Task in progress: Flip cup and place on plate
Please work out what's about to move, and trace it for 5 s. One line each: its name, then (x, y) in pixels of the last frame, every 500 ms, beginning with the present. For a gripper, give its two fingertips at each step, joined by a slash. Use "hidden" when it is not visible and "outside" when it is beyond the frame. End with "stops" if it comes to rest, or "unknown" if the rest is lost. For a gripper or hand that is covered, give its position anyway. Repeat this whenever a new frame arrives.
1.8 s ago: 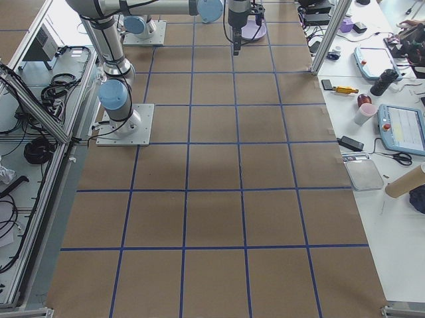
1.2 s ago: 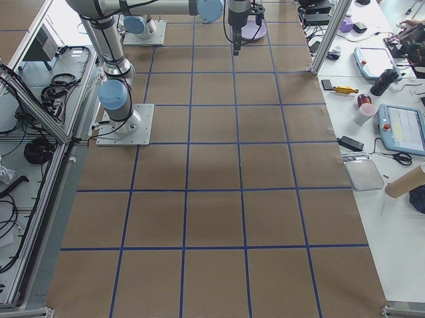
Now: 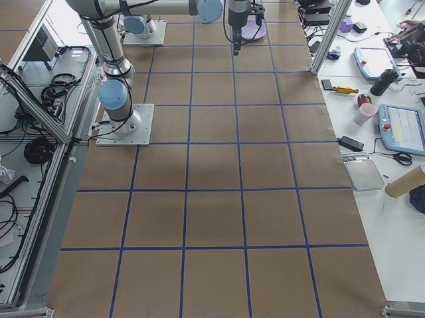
right gripper: outside outside outside outside (201, 5)/(215, 5) (200, 7)/(215, 7) (200, 10)/(214, 10) (199, 14)/(214, 14) stops

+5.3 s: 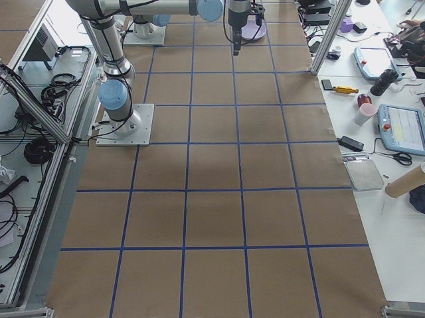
light blue cup: (207, 14) hidden hidden hidden hidden (249, 14) (250, 20) (250, 25) stops
right gripper: (201, 13)/(212, 13) outside outside outside outside (254, 14)/(244, 14) (256, 19)/(245, 19) (255, 25)/(244, 25) outside outside outside

